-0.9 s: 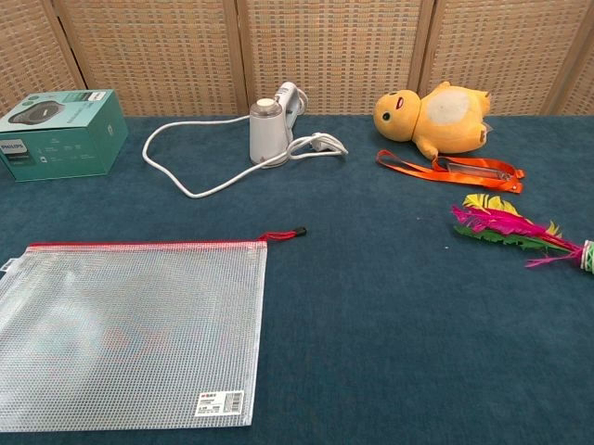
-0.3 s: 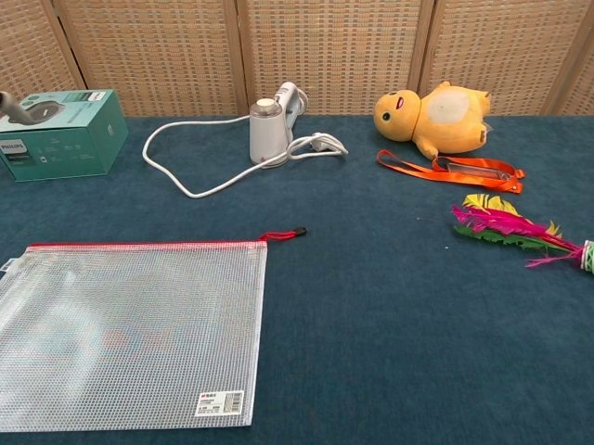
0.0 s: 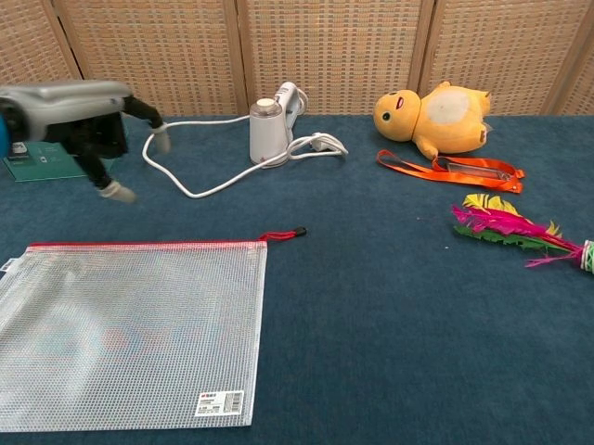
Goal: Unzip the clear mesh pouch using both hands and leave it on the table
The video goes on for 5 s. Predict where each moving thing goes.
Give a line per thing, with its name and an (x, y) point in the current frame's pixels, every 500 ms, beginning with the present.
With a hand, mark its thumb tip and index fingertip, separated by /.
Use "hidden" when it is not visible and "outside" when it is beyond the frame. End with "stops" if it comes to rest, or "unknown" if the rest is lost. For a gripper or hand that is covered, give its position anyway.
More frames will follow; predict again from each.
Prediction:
clear mesh pouch with red zipper: (117, 336) (117, 336) (117, 336) (117, 336) (117, 336) (142, 325) (171, 303) (205, 286) (220, 284) stops
left robot hand: (133, 197)/(164, 149) (225, 225)/(241, 201) (269, 239)/(280, 222) (284, 239)/(290, 229) (283, 232)/(287, 228) (292, 193)/(298, 191) (296, 139)/(301, 135) (309, 108)/(314, 103) (323, 104)/(328, 100) stops
right robot hand: outside outside outside outside outside outside (582, 193)/(529, 128) (456, 200)/(408, 158) (363, 183)/(335, 161) (332, 185)/(322, 166) (312, 190)/(313, 169)

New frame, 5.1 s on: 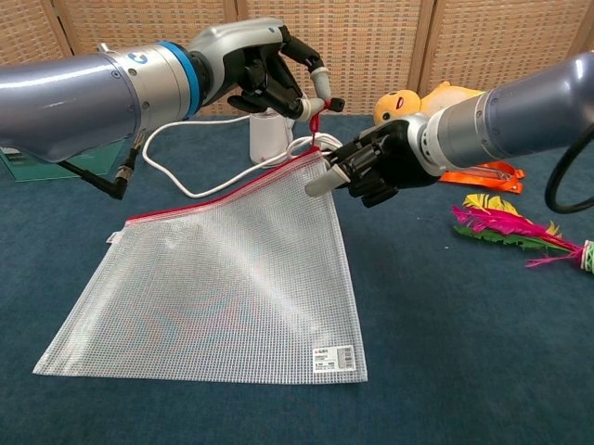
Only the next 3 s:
clear mesh pouch with red zipper: (224, 283) (229, 277) (246, 263) (277, 240) (312, 197) (340, 174) (317, 221)
left robot hand: (321, 104)/(326, 99) (320, 105)/(325, 101) (297, 110)/(302, 106) (256, 118)/(261, 113) (200, 124)/(205, 119) (152, 119)/(158, 115) (127, 117)/(143, 58)
right robot hand: (309, 190)/(311, 169) (308, 178)/(310, 171) (320, 155)/(322, 154) (336, 118)/(338, 117) (383, 71)/(385, 71) (436, 64)/(438, 63) (464, 92)/(465, 55)

